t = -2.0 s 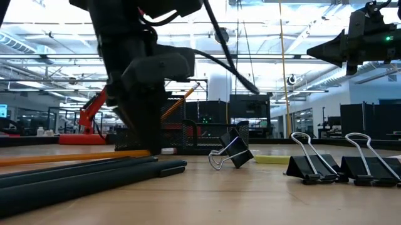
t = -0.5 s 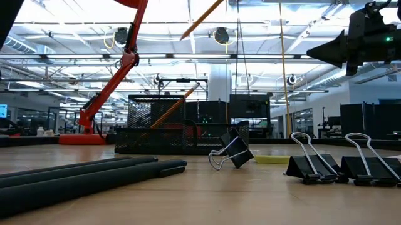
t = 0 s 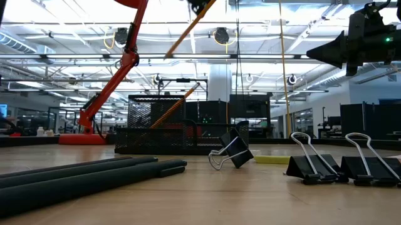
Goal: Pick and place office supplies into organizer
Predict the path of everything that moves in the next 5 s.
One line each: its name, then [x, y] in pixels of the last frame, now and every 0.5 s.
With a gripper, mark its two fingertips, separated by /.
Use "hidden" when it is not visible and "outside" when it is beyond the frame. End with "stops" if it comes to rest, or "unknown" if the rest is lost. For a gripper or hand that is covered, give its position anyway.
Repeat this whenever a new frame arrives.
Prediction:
orange pencil: [193, 24] [183, 54] [175, 79] [167, 96] [162, 106] [161, 107] [159, 110] stops
black mesh desk organizer: [180, 129] [180, 129] [180, 129] [180, 129] [177, 129] [172, 129] stops
robot's left gripper: outside [203, 30]/[201, 28] [194, 53]/[193, 51] [185, 74]/[184, 73] [181, 86]/[180, 85] [186, 78]/[183, 76] [185, 49]/[182, 42] [116, 21]/[114, 20] [109, 34]/[109, 33] [117, 49]/[116, 49] [124, 66]/[122, 66]
robot's right gripper: [310, 70]/[310, 71] [310, 71]/[310, 71] [310, 71]/[310, 71] [310, 71]/[310, 71] [310, 70]/[310, 70] [310, 71]/[310, 71] [310, 71]/[310, 71] [309, 73]/[309, 74] [310, 76]/[309, 76] [317, 70]/[316, 70] [304, 47]/[303, 48]

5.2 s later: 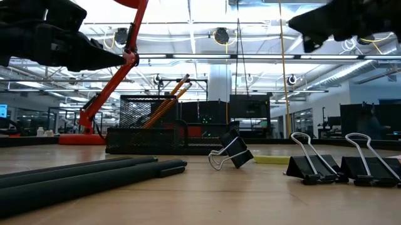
black binder clip: [371, 166] [371, 166] [371, 166] [371, 166] [371, 166] [370, 166] [359, 152] [320, 84] [291, 59] [256, 60] [193, 69]
black binder clip: [315, 164] [315, 164] [315, 164] [315, 164] [315, 164] [314, 164] [307, 164] [303, 164] stops
robot's left gripper: [127, 61]/[125, 61] [125, 67]/[124, 66] [124, 69]/[123, 68] [124, 69]/[123, 68] [124, 71]/[122, 71] [123, 72]/[122, 71] [123, 73]/[122, 72] [123, 75]/[121, 74] [123, 75]/[121, 74] [123, 73]/[122, 73] [127, 52]/[125, 51]
robot's right gripper: [291, 30]/[290, 30] [287, 21]/[276, 33] [336, 75]/[302, 102] [359, 114]/[325, 133] [369, 151]/[331, 164] [363, 188]/[333, 193] [339, 177]/[337, 177] [310, 78]/[310, 79] [289, 53]/[289, 53] [257, 53]/[257, 53] [182, 80]/[182, 80]

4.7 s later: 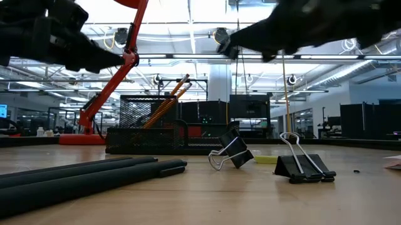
orange pencil: [159, 110] [159, 110] [159, 110] [158, 110] [157, 111] [157, 111] [157, 111] [158, 111] [161, 111] [171, 111] [171, 111]
orange pencil: [160, 114] [160, 114] [160, 114] [158, 115] [157, 116] [157, 116] [157, 116] [157, 116] [161, 116] [171, 116] [171, 116]
black mesh desk organizer: [172, 129] [172, 129] [172, 129] [170, 129] [169, 129] [169, 129] [169, 129] [170, 129] [174, 129] [186, 129] [186, 129]
black binder clip: [228, 48] [170, 84] [158, 101] [157, 120] [157, 135] [158, 142] [158, 142] [159, 142] [163, 143] [174, 143] [174, 143]
robot's left gripper: [126, 59]/[125, 59] [126, 53]/[125, 52] [126, 53]/[125, 52] [126, 53]/[125, 52] [126, 53]/[125, 53] [123, 69]/[122, 69] [120, 89]/[119, 89] [112, 105]/[111, 105] [125, 115]/[124, 115] [137, 116]/[136, 117] [128, 97]/[128, 97]
robot's right gripper: [225, 55]/[225, 55] [167, 88]/[167, 88] [154, 105]/[154, 105] [150, 113]/[150, 113] [152, 126]/[153, 126] [150, 117]/[153, 116] [188, 68]/[188, 68] [231, 68]/[231, 68] [234, 67]/[234, 67] [235, 68]/[235, 68] [250, 20]/[250, 20]

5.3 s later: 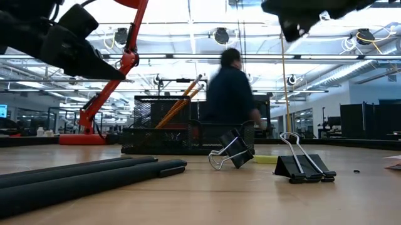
orange pencil: [171, 111] [171, 111] [171, 111] [171, 111] [171, 111] [171, 111] [171, 111] [167, 110] [160, 108] stops
orange pencil: [171, 116] [171, 116] [171, 116] [171, 116] [171, 116] [171, 116] [171, 116] [168, 116] [162, 116] stops
black mesh desk organizer: [186, 129] [186, 129] [186, 129] [186, 129] [186, 129] [186, 129] [186, 129] [183, 129] [177, 129] stops
black binder clip: [174, 143] [174, 143] [174, 143] [174, 143] [174, 143] [174, 143] [174, 143] [171, 143] [165, 142] stops
black binder clip: [303, 164] [303, 164] [303, 164] [291, 161] [280, 29] [230, 43] [179, 58] [157, 97] [163, 111] [165, 118] [167, 131]
robot's right gripper: [268, 18]/[263, 24] [288, 113]/[263, 128] [291, 163]/[269, 171] [277, 177]/[275, 178] [256, 14]/[255, 14] outside [176, 62]/[176, 62] [150, 106]/[150, 106] [159, 114]/[159, 114] [160, 119]/[160, 119] [160, 114]/[162, 111]

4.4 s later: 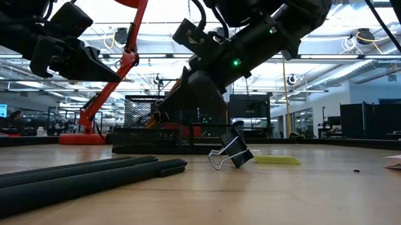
orange pencil: [160, 108] [160, 108] [160, 108] [160, 108] [163, 108] [168, 108] stops
orange pencil: [162, 116] [162, 116] [162, 116] [162, 116] [164, 116] [169, 116] stops
black mesh desk organizer: [177, 129] [177, 129] [177, 129] [177, 129] [179, 129] [184, 129] stops
black binder clip: [165, 142] [165, 142] [165, 142] [165, 142] [167, 143] [173, 143] stops
black binder clip: [164, 115] [166, 128] [167, 136] [167, 136] [169, 136] [174, 137] stops
robot's left gripper: [121, 79]/[120, 80] [121, 80]/[120, 80] [119, 85]/[118, 85] [110, 105]/[109, 105] [127, 120]/[127, 121] [137, 118]/[137, 119] [129, 121]/[128, 122] [125, 109]/[124, 109] [123, 110]/[122, 110] stops
robot's right gripper: [160, 118]/[160, 118] [160, 121]/[162, 118] [182, 81]/[183, 80] [241, 52]/[241, 52] [254, 56]/[254, 56] [254, 62]/[254, 62] [258, 40]/[253, 43] [248, 106]/[231, 111] [217, 131]/[213, 133] [223, 174]/[220, 167] [222, 176]/[219, 172]

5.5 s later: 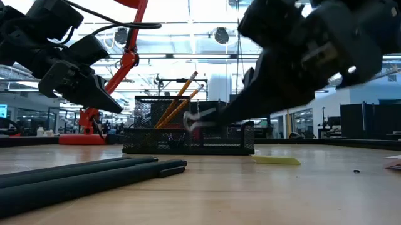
black binder clip: [210, 117] [197, 8] [235, 28] [228, 46] [181, 82] [164, 109] [163, 122] [155, 136] [146, 141] stops
robot's left gripper: [122, 111]/[121, 112] [122, 112]/[121, 112] [122, 112]/[121, 112] [123, 111]/[122, 111] [123, 111]/[122, 111] [122, 111]/[121, 112] [123, 111]/[122, 112] [123, 111]/[122, 112] [122, 111]/[121, 112] [129, 101]/[130, 101] [130, 106]/[130, 106]
robot's right gripper: [213, 138]/[212, 138] [204, 25]/[203, 26] [241, 36]/[241, 37] [240, 72]/[240, 72] [174, 102]/[175, 102] [167, 122]/[167, 122] [172, 131]/[173, 131] [170, 134]/[174, 132] [167, 123]/[171, 119] [201, 66]/[201, 66] [251, 98]/[251, 98]

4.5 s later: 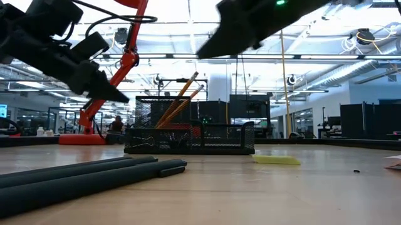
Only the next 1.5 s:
robot's right gripper: [201, 66]/[201, 66] [251, 98]/[251, 98] [235, 129]/[235, 129] [226, 146]/[226, 146]

